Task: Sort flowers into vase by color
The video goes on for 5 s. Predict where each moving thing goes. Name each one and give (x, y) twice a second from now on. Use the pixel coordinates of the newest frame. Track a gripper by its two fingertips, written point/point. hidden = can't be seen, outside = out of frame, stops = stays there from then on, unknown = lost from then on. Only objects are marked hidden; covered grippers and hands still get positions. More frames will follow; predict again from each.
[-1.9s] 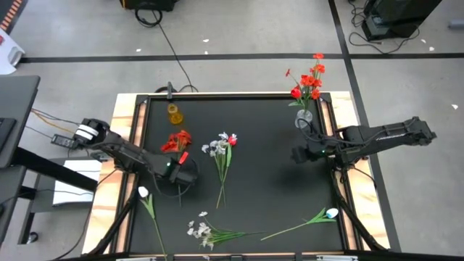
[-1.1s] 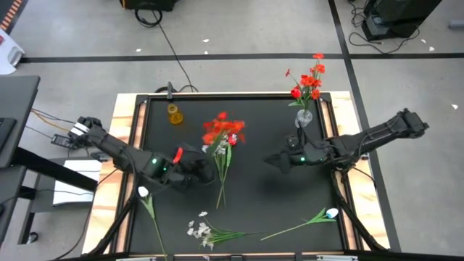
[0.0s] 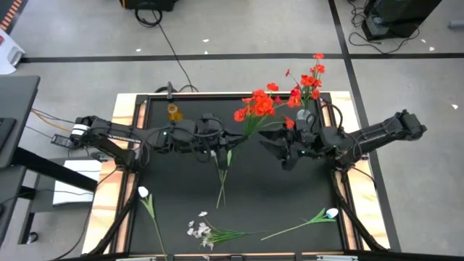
red poppy bunch: (260, 114) (262, 115) (262, 114) (262, 112) (265, 109) (293, 102) (327, 93) (333, 90) (333, 89) (331, 89) (325, 92)
left gripper: (246, 136)/(247, 138) (247, 137)/(248, 139) (247, 136)/(247, 140) (246, 135)/(247, 142) (235, 125)/(238, 134) (208, 110)/(213, 118) (196, 98)/(203, 105) (193, 95)/(201, 101) stops
right gripper: (258, 132)/(260, 141) (250, 131)/(249, 139) (248, 133)/(247, 137) (247, 132)/(247, 134) (254, 126)/(254, 128) (282, 119)/(281, 121) (316, 106)/(314, 109) (322, 101)/(320, 104) (321, 99)/(319, 101) (320, 97)/(317, 99) (315, 101)/(313, 103)

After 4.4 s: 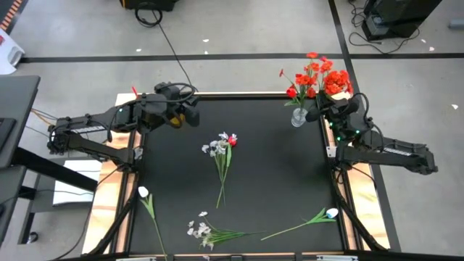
red poppy bunch: (333, 88) (326, 91) (320, 94) (313, 96) stops
left gripper: (191, 94)/(199, 99) (192, 95)/(200, 100) (192, 95)/(200, 100) (192, 96)/(201, 101) (192, 100)/(200, 105) (192, 110)/(201, 115) (194, 142)/(202, 149) (193, 169)/(199, 177) (192, 175)/(198, 184) (191, 182)/(197, 191) (188, 184)/(195, 192)
right gripper: (320, 96)/(318, 99) (316, 100)/(314, 102) (312, 104)/(310, 106) (307, 108)/(305, 110) (314, 107)/(306, 111) (319, 108)/(308, 113) (313, 124)/(302, 128) (279, 157)/(276, 163) (261, 167)/(260, 176) (243, 178)/(243, 188) (225, 165)/(233, 171)

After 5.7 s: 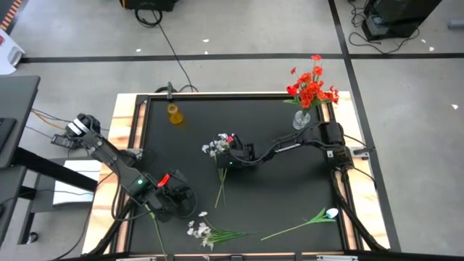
red tulip: (225, 161) (233, 162) (251, 165) (254, 166) (254, 166) (259, 156) (265, 143) (271, 130) (286, 122) (303, 114) (320, 107)
white blossom bunch: (219, 157) (220, 158) (223, 158) (224, 158) (224, 158) (225, 158) stops
left gripper: (185, 186)/(192, 194) (185, 186)/(192, 194) (185, 186)/(192, 194) (185, 186)/(192, 194) (185, 185)/(192, 194) (184, 185)/(192, 194) (184, 186)/(191, 195) (183, 187)/(190, 196) (186, 184)/(193, 193) (190, 180)/(196, 189) (194, 176)/(199, 185)
right gripper: (223, 161)/(227, 162) (232, 161)/(235, 162) (253, 161)/(256, 162) (252, 164)/(261, 168) (253, 165)/(259, 167) (258, 158)/(262, 159) (264, 149)/(268, 150) (270, 140)/(273, 140) (285, 130)/(288, 130) (301, 119)/(304, 120) (318, 108)/(321, 109)

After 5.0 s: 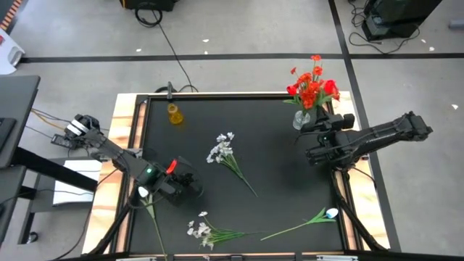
red poppy bunch: (311, 98) (311, 98) (310, 98) (306, 98) (304, 98) (297, 97) (294, 96) (293, 98) (292, 100) (290, 102) (290, 103)
red tulip: (320, 107) (353, 83) (369, 86) (359, 90) (348, 91) (337, 92) (329, 93) (316, 95) (304, 99) (296, 99) (291, 99)
clear glass vase: (301, 120) (301, 120) (301, 120) (301, 120) (300, 120) (294, 121) (291, 122) (287, 124) (286, 125) stops
red poppy bunch: (308, 84) (308, 84) (308, 84) (308, 84) (308, 84) (304, 85) (306, 87) (304, 90) (304, 92) (306, 98) (307, 102)
red tulip: (294, 98) (294, 98) (294, 98) (294, 98) (294, 98) (289, 95) (289, 91) (290, 92) (287, 96) (283, 108) (279, 115)
left gripper: (194, 176)/(199, 185) (201, 168)/(205, 178) (204, 164)/(206, 174) stops
right gripper: (318, 108)/(321, 109) (345, 89)/(348, 91) (358, 88)/(360, 91) (350, 92)/(352, 95) (341, 93)/(343, 95) (332, 93)/(334, 95) (325, 95)/(327, 97) (312, 99)/(315, 101) (301, 107)/(304, 109) (292, 115)/(295, 116) (285, 121)/(290, 122)

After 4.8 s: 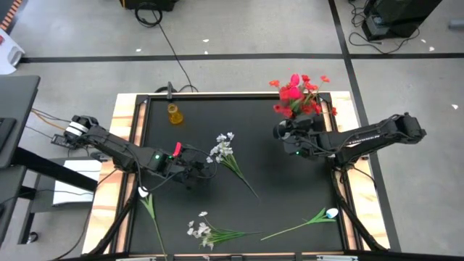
white blossom bunch: (228, 159) (228, 159) (228, 159) (228, 159) (228, 159) (228, 159) (228, 159) (228, 159) (228, 159) (225, 160) (217, 118)
left gripper: (205, 163)/(208, 174) (205, 163)/(208, 174) (205, 163)/(208, 174) (206, 163)/(209, 174) (206, 164)/(209, 175) (205, 170)/(207, 181) (205, 170)/(207, 181) (206, 167)/(208, 178) (207, 165)/(210, 175) (208, 165)/(210, 175) (208, 146)/(212, 157)
right gripper: (287, 120)/(290, 121) (283, 123)/(291, 122) (279, 130)/(290, 127) (276, 142)/(286, 136) (252, 166)/(257, 160) (236, 178)/(243, 170) (236, 177)/(244, 170) (236, 176)/(244, 170) (237, 174)/(242, 171) (237, 173)/(239, 171) (225, 139)/(226, 137)

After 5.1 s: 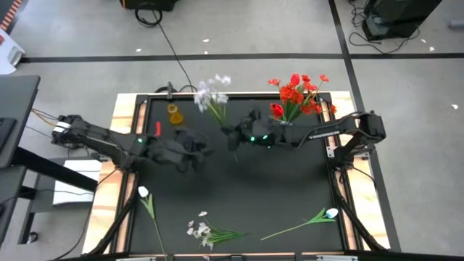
white blossom bunch: (216, 107) (207, 99) (204, 103) (203, 103) (194, 86) (174, 75) (153, 67) (156, 77) (158, 84) stops
red tulip: (279, 117) (279, 117) (279, 117) (279, 117) (279, 117) hidden hidden hidden hidden hidden (277, 107)
left gripper: (207, 141)/(212, 152) (207, 118)/(214, 127) (212, 119)/(216, 124) (216, 117)/(218, 119) (207, 97)/(209, 99) (186, 86)/(189, 88) (163, 78)/(166, 79) (165, 88)/(167, 89) (167, 93)/(169, 94) (163, 85)/(170, 89) (158, 81)/(170, 87)
right gripper: (222, 130)/(223, 128) (216, 126)/(217, 124) (214, 130)/(215, 128) (215, 131)/(217, 126) (223, 131)/(225, 124) (228, 125)/(231, 117) (231, 116)/(235, 110) (230, 119)/(234, 112) (230, 122)/(233, 113) (231, 121)/(234, 110) (233, 127)/(234, 116)

